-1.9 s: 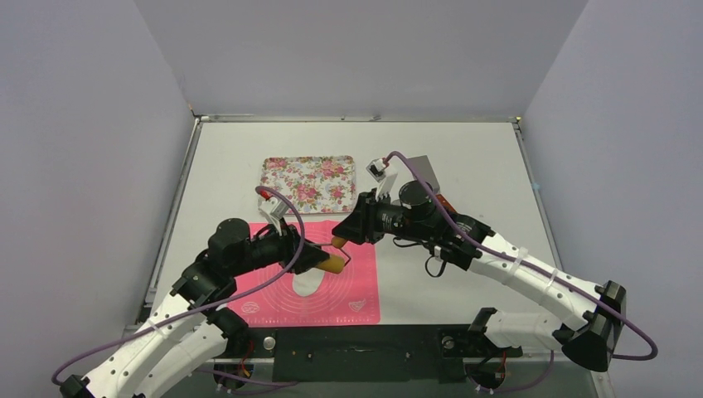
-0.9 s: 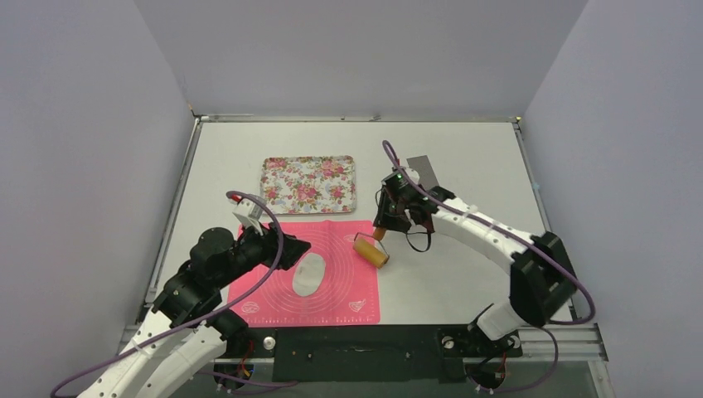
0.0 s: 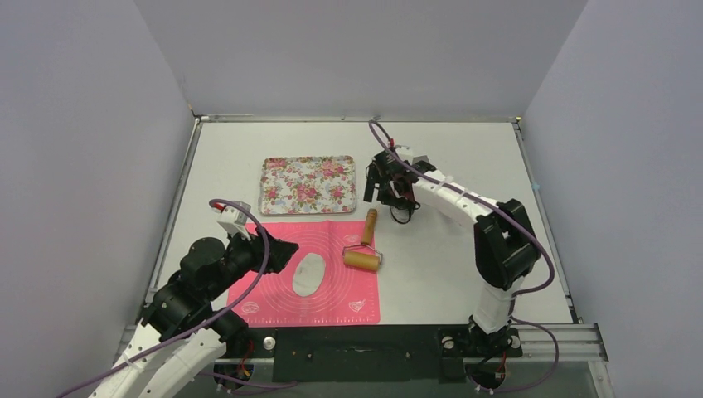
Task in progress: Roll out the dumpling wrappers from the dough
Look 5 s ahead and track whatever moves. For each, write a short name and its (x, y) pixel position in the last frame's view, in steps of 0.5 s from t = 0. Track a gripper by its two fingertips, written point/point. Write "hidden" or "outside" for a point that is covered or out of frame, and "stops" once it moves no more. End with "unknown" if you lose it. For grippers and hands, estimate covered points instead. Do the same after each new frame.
metal ring cutter: (403, 212) (403, 212) (403, 212) (386, 210) (311, 259) (310, 269) stops
left gripper: (299, 245)/(291, 256) (295, 243)/(288, 255) (294, 243)/(287, 255) (291, 246)/(285, 258) (297, 257)/(290, 268) (301, 264)/(293, 275) stops
right gripper: (366, 201)/(382, 204) (396, 199)/(409, 203) (400, 210)/(412, 214) (380, 210)/(393, 214) (305, 253)/(317, 259) (306, 262)/(317, 267) (309, 267)/(320, 272) (310, 269)/(322, 273) (309, 269)/(318, 277) (308, 270)/(314, 281) (305, 270)/(312, 281)

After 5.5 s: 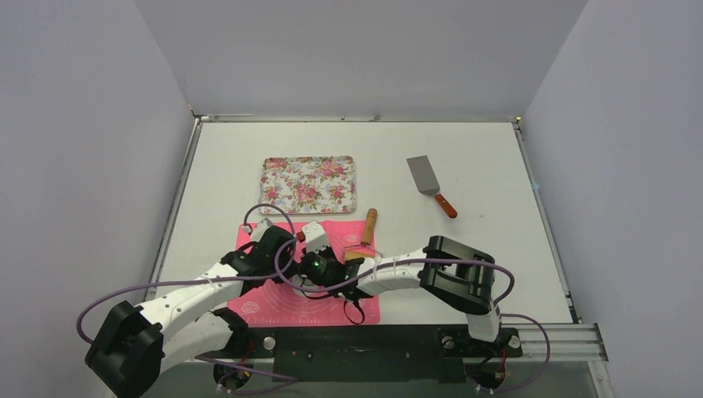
metal ring cutter: (310, 272) (310, 272) (310, 272) (307, 269) (301, 264) (294, 258) (275, 256) (255, 259) stops
left gripper: (304, 265)/(295, 277) (305, 265)/(296, 277) (307, 266)/(298, 278) (306, 262)/(298, 276) (300, 255)/(292, 269) (294, 249)/(286, 262) (274, 247)/(266, 260) (254, 251)/(243, 266) (250, 239)/(241, 255) stops
right gripper: (302, 270)/(310, 281) (301, 269)/(312, 279) (302, 270)/(313, 280) (309, 266)/(320, 275) (320, 253)/(335, 260) (332, 241)/(350, 246) (368, 224)/(389, 230) (430, 206)/(449, 218) (446, 195)/(463, 208) (439, 191)/(454, 204) (432, 193)/(446, 206)

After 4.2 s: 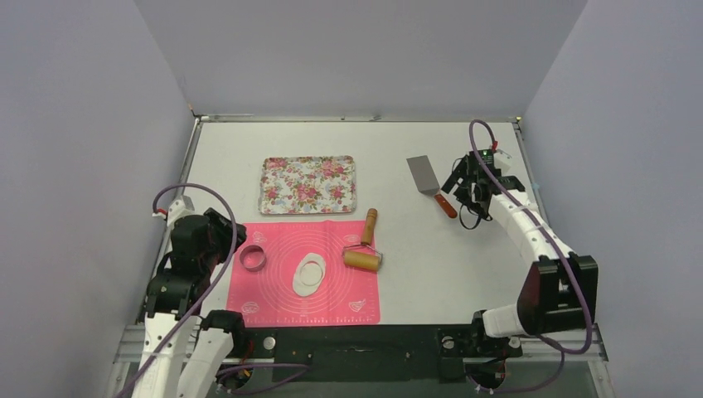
metal spatula with wooden handle: (431, 185) (433, 183) (436, 182) (416, 206) (375, 252) (350, 272) (348, 268) (348, 267) (351, 273) (352, 286) (345, 289)
left gripper: (246, 230)/(241, 245) (248, 232)/(241, 249) (250, 235)/(242, 252) (257, 241)/(248, 257) (267, 249)/(257, 263) (272, 253)/(262, 265) stops
right gripper: (443, 190)/(459, 203) (436, 192)/(450, 205) (429, 194)/(441, 207) (411, 216)/(421, 228) (380, 258)/(389, 269) (361, 279)/(371, 286) (360, 280)/(371, 282) (359, 281)/(371, 280) (358, 286)/(371, 283) (355, 301)/(368, 296) (344, 306)/(358, 302)

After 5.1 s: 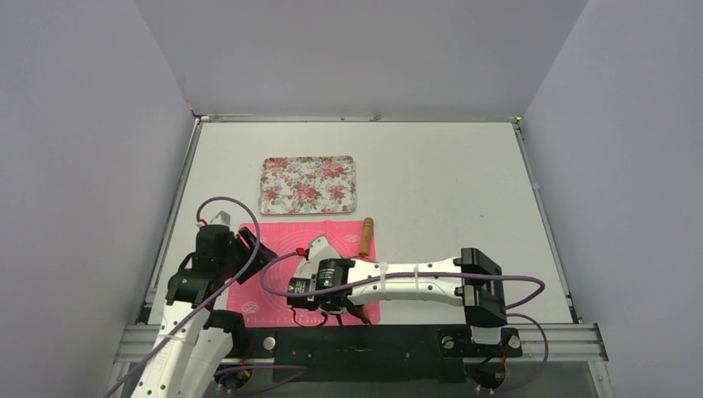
metal spatula with wooden handle: (343, 290) (350, 284) (349, 279) (384, 234) (411, 221) (411, 222) (414, 224) stops
left gripper: (277, 255)/(266, 266) (278, 255)/(267, 266) (278, 255)/(267, 266) (282, 257)/(271, 266) (293, 256)/(281, 264) (295, 254)/(284, 264) (290, 256)/(279, 266) (284, 261)/(274, 270) (279, 264)/(270, 274) stops
right gripper: (342, 308)/(355, 303) (348, 298)/(363, 293) (355, 291)/(368, 286) (387, 249)/(401, 249) (409, 241)/(425, 245) (413, 240)/(433, 248) (384, 248)/(404, 254) (322, 262)/(337, 259) (308, 267)/(321, 262) (311, 266)/(323, 262) (315, 265)/(324, 261)

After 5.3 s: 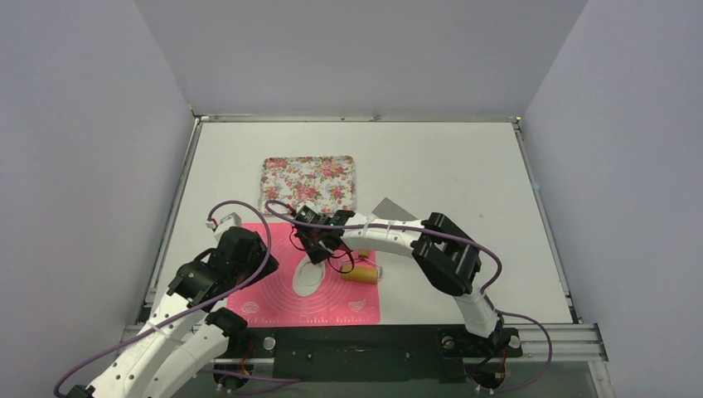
left gripper: (278, 264)/(269, 274) (277, 264)/(268, 274) (281, 263)/(272, 273) (305, 267)/(297, 275) (312, 269)/(304, 277) stops
right gripper: (315, 263)/(325, 258) (303, 274)/(314, 270) (312, 266)/(321, 264) (315, 260)/(322, 259) (315, 259)/(322, 258) (315, 257)/(323, 255) (319, 259)/(335, 256) (327, 250)/(346, 246) (319, 260)/(337, 254) (315, 265)/(329, 260) (317, 264)/(328, 261)

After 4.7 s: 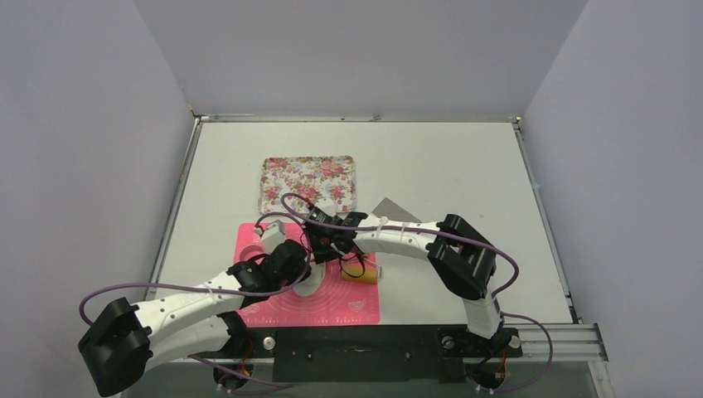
left gripper: (312, 268)/(304, 279) (310, 268)/(303, 279) (313, 267)/(305, 278) (314, 266)/(306, 277) (299, 269)/(291, 280) (284, 271)/(277, 282) (274, 274)/(266, 285) (298, 279)/(288, 291) (309, 286)/(300, 296) (304, 293)/(294, 301) (298, 288)/(288, 298)
right gripper: (316, 263)/(328, 259) (318, 265)/(328, 262) (321, 264)/(334, 259) (324, 265)/(338, 259) (320, 285)/(335, 276) (317, 306)/(331, 292) (315, 324)/(329, 306) (320, 314)/(334, 298) (322, 295)/(336, 281) (323, 293)/(338, 280) (324, 316)/(336, 300)

